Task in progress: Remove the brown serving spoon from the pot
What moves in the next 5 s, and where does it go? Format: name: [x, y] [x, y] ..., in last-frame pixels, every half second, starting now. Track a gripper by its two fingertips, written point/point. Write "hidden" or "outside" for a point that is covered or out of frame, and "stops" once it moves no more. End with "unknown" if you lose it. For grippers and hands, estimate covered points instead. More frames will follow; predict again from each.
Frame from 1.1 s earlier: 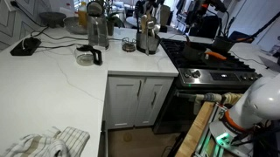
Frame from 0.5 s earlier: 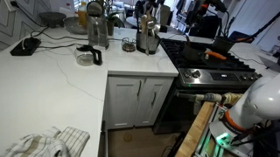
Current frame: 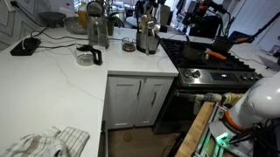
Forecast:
brown serving spoon: [189, 45] [189, 45] [189, 45] [189, 45] [189, 45] [189, 45] [189, 45] [189, 45] [189, 45] [190, 43] [193, 36]
gripper: [194, 36]/[185, 33] [200, 38]/[189, 34] [204, 40]/[192, 36] [203, 44]/[193, 40] [202, 46]/[192, 41] [200, 50]/[190, 46] [196, 53]/[189, 50] [193, 54]/[186, 51] [189, 55]/[186, 53] [189, 52]/[187, 51] [192, 42]/[189, 40]

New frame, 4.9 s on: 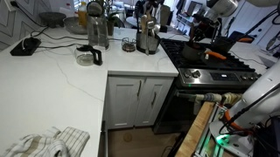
brown serving spoon: [192, 38] [196, 31] [208, 31] [218, 37] [219, 44] [215, 51] [212, 55] [211, 57] [210, 60] stops
gripper: [191, 45]/[189, 43] [192, 38]/[190, 36] [205, 37]/[203, 36] [222, 44]/[220, 43] [222, 51]/[220, 50] [215, 56]/[212, 55] [212, 59]/[209, 58] [212, 60]/[209, 59] [214, 62]/[209, 60] [218, 58]/[207, 55] [220, 49]/[209, 46]

